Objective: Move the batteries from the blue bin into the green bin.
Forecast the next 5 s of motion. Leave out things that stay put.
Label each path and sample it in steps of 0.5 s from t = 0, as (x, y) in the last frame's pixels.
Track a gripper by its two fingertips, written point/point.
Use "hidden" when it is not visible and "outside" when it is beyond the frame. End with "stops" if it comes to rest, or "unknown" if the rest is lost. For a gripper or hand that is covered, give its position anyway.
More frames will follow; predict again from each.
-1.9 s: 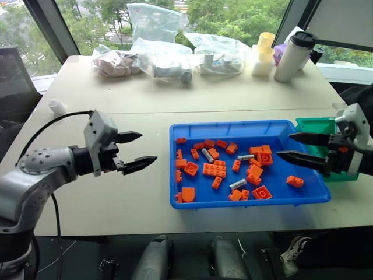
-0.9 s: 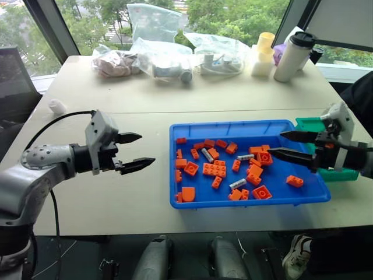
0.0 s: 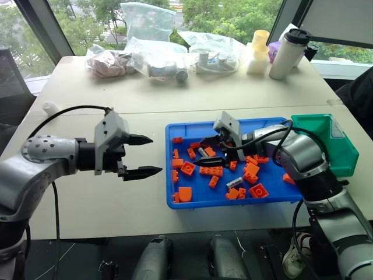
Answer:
silver battery: (204, 155) (202, 153) (204, 149) (204, 148) (203, 149) (214, 131) (249, 99) (323, 119) (322, 132) hidden hidden
left gripper: (153, 141)/(163, 169) (155, 143)/(165, 171) (156, 140)/(166, 167) (157, 139)/(169, 166) (158, 138)/(170, 165) (165, 134)/(177, 161) (184, 128)/(194, 156) (205, 121)/(213, 149) (196, 127)/(201, 155) (182, 136)/(184, 166) (181, 140)/(184, 171)
right gripper: (199, 142)/(192, 163) (200, 146)/(192, 165) (203, 140)/(194, 158) (205, 143)/(195, 161) (199, 145)/(194, 158) (210, 127)/(207, 135) (246, 92)/(243, 96) (321, 115)/(318, 117) (315, 118)/(302, 128) (282, 129)/(266, 150) (238, 152)/(241, 181)

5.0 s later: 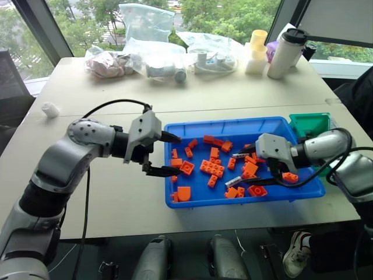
silver battery: hidden hidden hidden (315, 144) (311, 142) (318, 143) hidden hidden hidden (323, 147) (318, 143)
silver battery: (233, 182) (233, 181) (233, 181) (253, 125) (320, 116) (313, 138) hidden hidden hidden (319, 142) (314, 138)
silver battery: (241, 155) (241, 155) (241, 155) (242, 156) (239, 155) (241, 155) (242, 156) (241, 155) (239, 153) (281, 105) (328, 109)
left gripper: (181, 140)/(184, 171) (177, 143)/(180, 174) (179, 143)/(181, 174) (187, 132)/(193, 162) (206, 113)/(214, 142) (215, 117)/(222, 146) (192, 130)/(194, 159) (185, 138)/(185, 169) (184, 139)/(185, 170) (195, 125)/(200, 154) (213, 111)/(221, 140)
right gripper: (238, 152)/(241, 181) (230, 171)/(226, 185) (228, 177)/(226, 186) (249, 123)/(247, 128) (318, 115)/(315, 118) (328, 120)/(318, 124) (264, 125)/(251, 148) (240, 140)/(237, 163) (237, 146)/(234, 157) (278, 103)/(275, 107) (326, 108)/(322, 110)

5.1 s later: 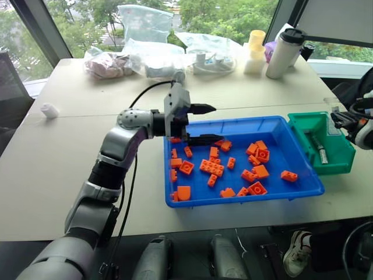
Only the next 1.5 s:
silver battery: (336, 113) (318, 131) (314, 136) (313, 138)
left gripper: (216, 109)/(224, 137) (210, 112)/(217, 139) (163, 125)/(175, 148) (140, 134)/(155, 154)
right gripper: (334, 113)/(330, 115) (320, 116)/(313, 117) (325, 130)/(308, 141) (323, 142)/(304, 157)

